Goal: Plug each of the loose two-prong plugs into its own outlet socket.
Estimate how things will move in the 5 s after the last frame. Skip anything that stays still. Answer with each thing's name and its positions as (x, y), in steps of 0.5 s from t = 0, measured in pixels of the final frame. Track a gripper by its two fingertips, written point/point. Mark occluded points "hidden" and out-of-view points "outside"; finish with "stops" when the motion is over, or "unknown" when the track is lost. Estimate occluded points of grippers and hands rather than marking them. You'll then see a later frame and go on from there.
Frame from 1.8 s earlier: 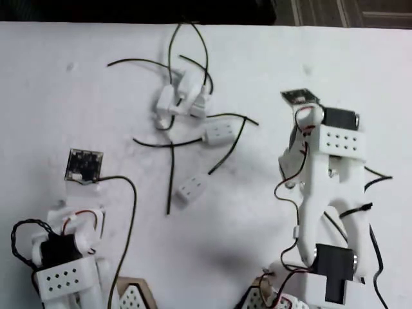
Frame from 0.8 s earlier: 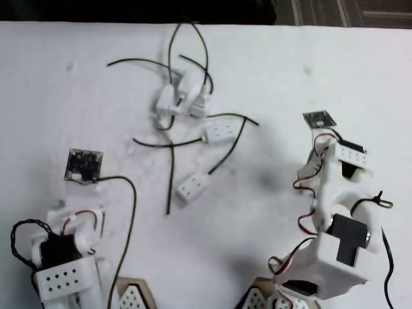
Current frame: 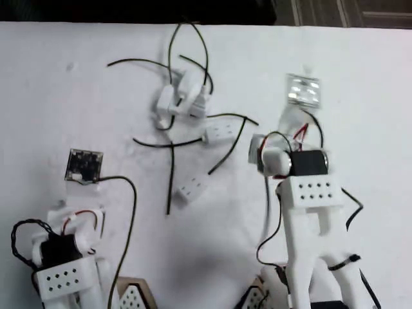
white two-prong plug with black cord: (268, 164) (277, 174) (287, 183) (296, 192) (296, 192) (296, 192) (296, 192) (285, 192) (291, 174) (301, 188) (303, 191)
right gripper: (264, 163)/(272, 164) (272, 167)/(284, 169) (281, 171)/(296, 175) (289, 175)/(308, 180) (297, 189)/(302, 171) (295, 200)/(296, 180) (295, 197)/(296, 188) (283, 196)/(286, 187) (287, 176)/(295, 173) (295, 188)/(310, 184) (298, 193)/(312, 189)

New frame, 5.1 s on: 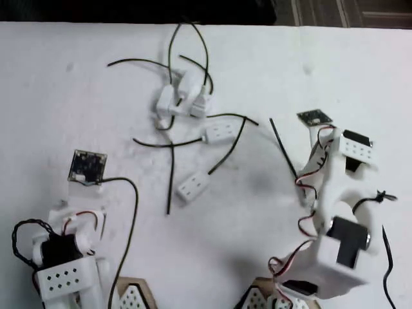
white two-prong plug with black cord: (303, 191) (303, 191) (289, 189) (275, 186) (256, 187) (222, 180) (201, 193) (180, 212) (179, 221) (182, 212) (186, 200)
left gripper: (82, 216)/(90, 217) (82, 216)/(90, 217) (82, 216)/(90, 217) (82, 216)/(90, 217) (82, 214)/(90, 216) (102, 173)/(108, 174) (122, 155)/(127, 156) (157, 173)/(162, 175) (171, 189)/(177, 192) (151, 195)/(157, 197) (124, 199)/(130, 201)
right gripper: (298, 194)/(312, 189) (299, 194)/(308, 191) (285, 191)/(293, 188) (271, 189)/(279, 185) (252, 190)/(260, 185) (215, 178)/(225, 173) (191, 192)/(203, 184) (170, 212)/(182, 202) (168, 221)/(179, 209) (172, 213)/(183, 202) (177, 201)/(187, 191)

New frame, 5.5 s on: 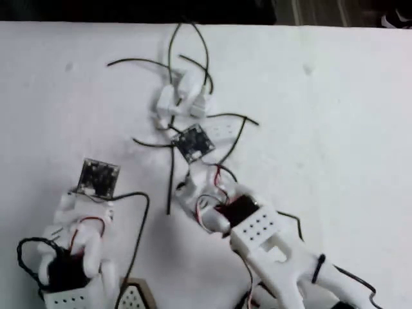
white two-prong plug with black cord: (189, 188) (188, 184) (189, 188) (189, 190) (193, 191) (196, 191) (197, 191) (198, 190) (198, 189) (198, 189) hidden
white outlet socket with black cord: (192, 187) (192, 187) (192, 187) (192, 187) (196, 186) (200, 185) (200, 185) stops
left gripper: (97, 203)/(104, 204) (97, 203)/(104, 204) (97, 203)/(104, 204) (97, 203)/(104, 204) (98, 203)/(104, 204) (98, 203)/(104, 204) (98, 203)/(104, 204) (98, 203)/(104, 204) (110, 197)/(117, 198) (131, 190)/(139, 193) (153, 193)/(165, 204)
right gripper: (181, 189)/(191, 181) (180, 185)/(190, 178) (180, 188)/(191, 181) (181, 189)/(191, 183) (186, 192)/(195, 185) (190, 194)/(199, 187) (191, 195)/(200, 187) (192, 195)/(202, 186) (189, 194)/(206, 181) (193, 193)/(215, 177) (225, 184)/(246, 175)

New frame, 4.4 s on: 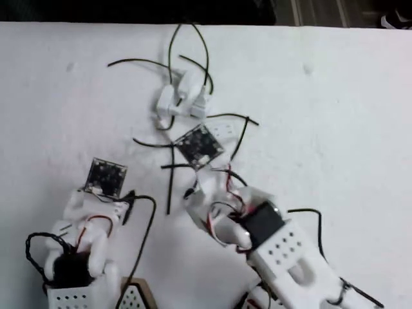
white two-prong plug with black cord: (198, 189) hidden hidden hidden (192, 186) (182, 177) (173, 170) (191, 187) (190, 187) (187, 189) (184, 191)
white outlet socket with black cord: (203, 187) (202, 188) (202, 189) (202, 189) (200, 187) (199, 186) (198, 186) (198, 186) (197, 186) (196, 188) (194, 189)
left gripper: (127, 189)/(133, 191) (148, 192)/(160, 202) (170, 195)/(187, 213) (180, 190)/(203, 213) (185, 183)/(200, 198) (178, 174)/(186, 181) (169, 166)/(178, 174) (187, 183)/(195, 191) (186, 183)/(195, 192) (181, 184)/(195, 199) (176, 185)/(194, 207)
right gripper: (186, 195)/(209, 177) (219, 186)/(240, 176) (251, 177)/(271, 174) (267, 174)/(286, 174) (268, 174)/(287, 174) (268, 174)/(287, 174) (271, 174)/(289, 175) (281, 173)/(299, 175) stops

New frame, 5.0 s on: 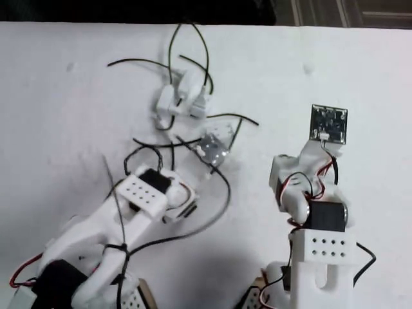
white two-prong plug with black cord: (184, 191) (183, 196) (182, 195) (181, 184) (180, 174) (164, 151) (126, 111) (135, 123) (139, 127) stops
white outlet socket with black cord: (194, 189) (191, 194) (189, 192) (190, 179) (191, 166) (175, 143) (133, 103) (143, 119) (147, 126) stops
left gripper: (176, 185)/(194, 207) (177, 186)/(197, 209) (176, 183)/(197, 205) (174, 174)/(194, 193) (172, 164)/(190, 181) (156, 143)/(174, 156) (118, 104)/(138, 115) (124, 108)/(147, 119) (129, 100)/(158, 113) (151, 96)/(179, 116) (189, 110)/(207, 138)

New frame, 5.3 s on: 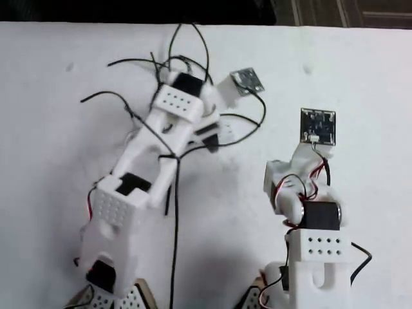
white outlet socket with black cord: (219, 133) (219, 133) (218, 137) hidden hidden hidden hidden hidden hidden (177, 203) (173, 198)
white two-prong plug with black cord: (167, 133) (167, 133) (167, 133) (167, 133) (164, 135) (159, 139) (154, 143) (150, 151) (146, 158) (143, 164) (143, 161)
left gripper: (205, 117)/(216, 152) (210, 120)/(220, 156) (215, 125)/(222, 152) (213, 126)/(221, 161) (207, 131)/(217, 167) (201, 139)/(211, 169) (194, 148)/(204, 173) (181, 162)/(195, 185) (168, 176)/(186, 197) (155, 185)/(175, 204) (139, 172)/(161, 191)

